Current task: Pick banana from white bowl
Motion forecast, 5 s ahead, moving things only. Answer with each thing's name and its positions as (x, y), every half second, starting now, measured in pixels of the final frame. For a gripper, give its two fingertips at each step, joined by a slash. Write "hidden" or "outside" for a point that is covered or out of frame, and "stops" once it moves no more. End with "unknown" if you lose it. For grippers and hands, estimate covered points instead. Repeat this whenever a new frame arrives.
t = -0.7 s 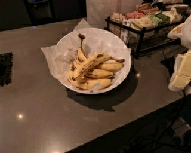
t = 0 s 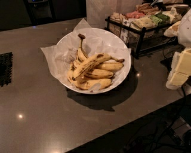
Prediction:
spotted yellow banana: (93, 63) (93, 63) (93, 63) (93, 63) (93, 63) (92, 63) (92, 64) (92, 64) (90, 63) (89, 61) (94, 57)
robot gripper: (165, 34)/(171, 87) (147, 31)/(159, 80) (131, 33)/(146, 76) (116, 38)/(133, 76) (104, 46)/(121, 79) (96, 52)/(113, 80) (94, 54)/(108, 80) (93, 56)/(104, 78) (92, 55)/(100, 71) (92, 53)/(98, 64) (95, 48)/(102, 60)

